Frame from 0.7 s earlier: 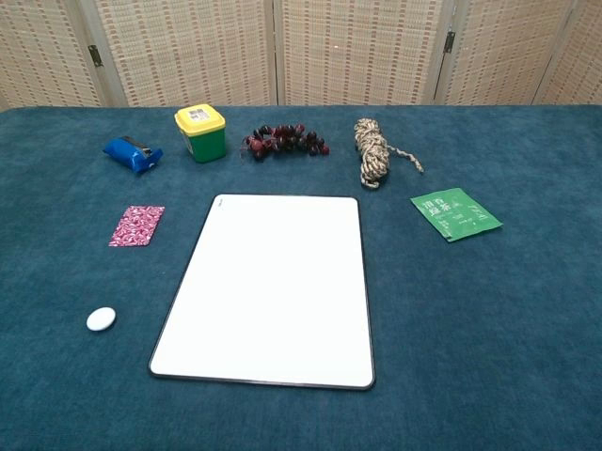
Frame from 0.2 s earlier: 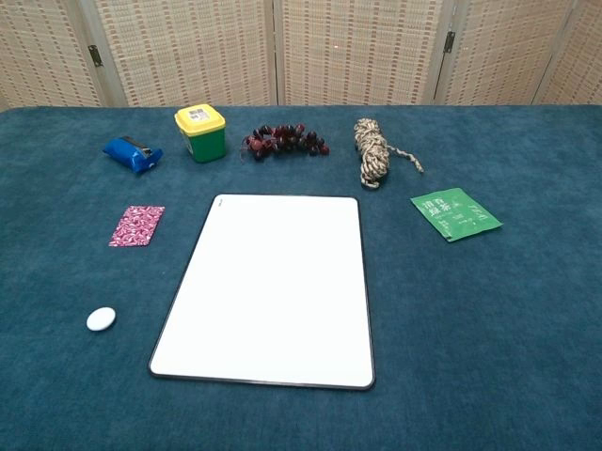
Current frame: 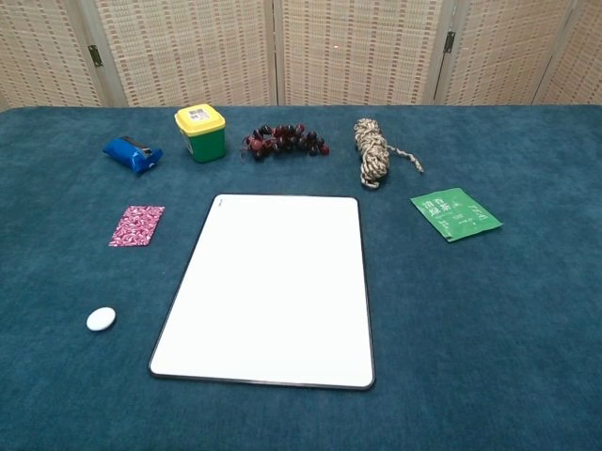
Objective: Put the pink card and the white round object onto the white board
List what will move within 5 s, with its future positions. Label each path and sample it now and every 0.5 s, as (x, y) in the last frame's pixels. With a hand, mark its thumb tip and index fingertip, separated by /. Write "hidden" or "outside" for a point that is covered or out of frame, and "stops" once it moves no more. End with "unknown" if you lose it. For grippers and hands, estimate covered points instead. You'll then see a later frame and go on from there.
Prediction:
pink patterned card: (137, 225) (137, 225) (137, 225) (137, 225) (137, 225) (137, 225) (137, 226) (156, 219) (205, 220) (258, 239) (267, 249)
silver and black robot hand: outside (44, 198)/(81, 126) (85, 210)/(121, 144) (121, 232)/(155, 176) (124, 247)/(156, 197) (123, 250)/(150, 204) (124, 249)/(150, 206) (142, 241)/(170, 200) (189, 243)/(222, 201) (223, 256)/(262, 208) (178, 265)/(224, 212)

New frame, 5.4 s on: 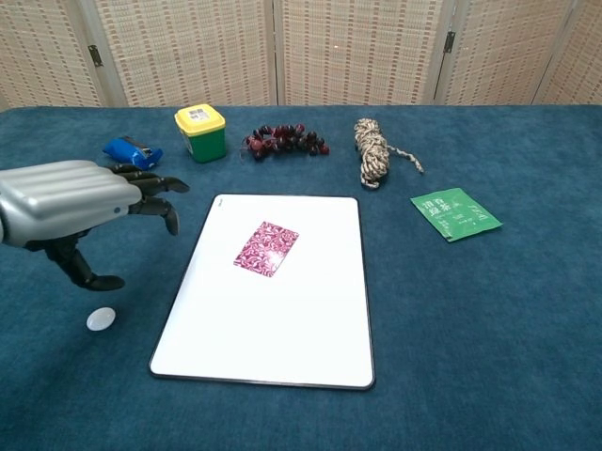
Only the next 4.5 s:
white round magnet: (101, 319) (101, 319) (101, 319) (100, 319) (100, 316) (134, 288) (213, 251) (264, 240) (272, 241) (272, 244)
silver and black robot hand: (122, 283)/(174, 233) (81, 319)/(129, 274) (82, 332)/(119, 295) (90, 333)/(115, 306) (92, 328)/(110, 306) (126, 300)/(143, 279) (207, 262)/(220, 241) (256, 249)/(269, 230) (265, 240)/(286, 206) (176, 185)/(200, 135)

